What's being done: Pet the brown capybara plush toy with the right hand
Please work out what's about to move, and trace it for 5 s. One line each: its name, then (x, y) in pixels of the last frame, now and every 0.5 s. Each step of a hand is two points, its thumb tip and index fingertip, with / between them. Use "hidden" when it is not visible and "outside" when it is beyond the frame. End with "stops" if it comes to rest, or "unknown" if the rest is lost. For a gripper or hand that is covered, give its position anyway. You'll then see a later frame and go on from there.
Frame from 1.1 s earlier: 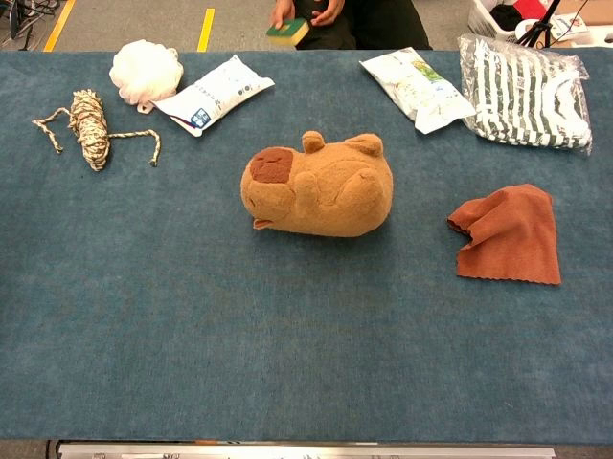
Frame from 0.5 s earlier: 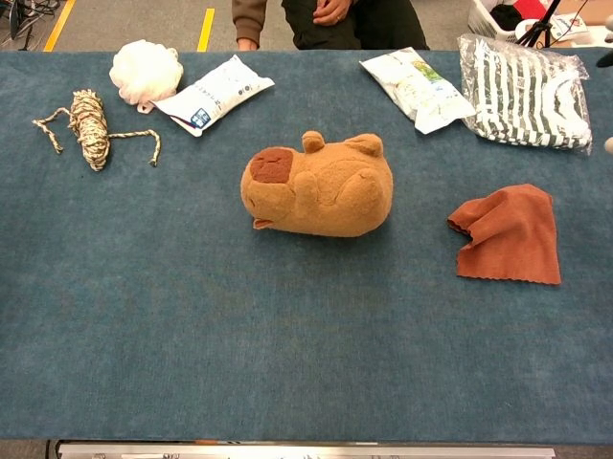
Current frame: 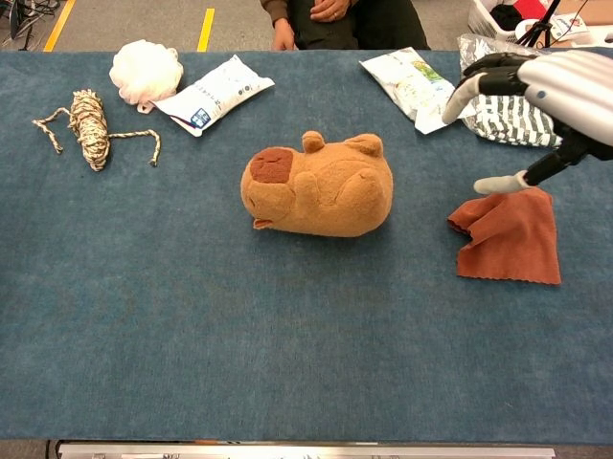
brown capybara plush toy: (319, 188) (319, 188) (319, 188) (323, 192) (330, 188) (330, 190) (331, 195) (334, 198) (336, 200) stops
white five-fingered robot hand: (475, 186)/(445, 120) (415, 195)/(387, 148) (371, 201)/(350, 170) (365, 193)/(359, 179) (374, 186)/(332, 135) (389, 192)/(360, 161) (390, 193)/(372, 176) (387, 193)/(376, 183) (388, 192)/(378, 186) (387, 185)/(345, 131) (507, 148)/(475, 61)
human hand on the left: (290, 46)/(284, 54) (335, 26)/(337, 38) (368, 36)/(363, 48) stops
human hand on the right: (315, 5)/(310, 12) (337, 11)/(334, 20) (365, 29)/(364, 43) stops

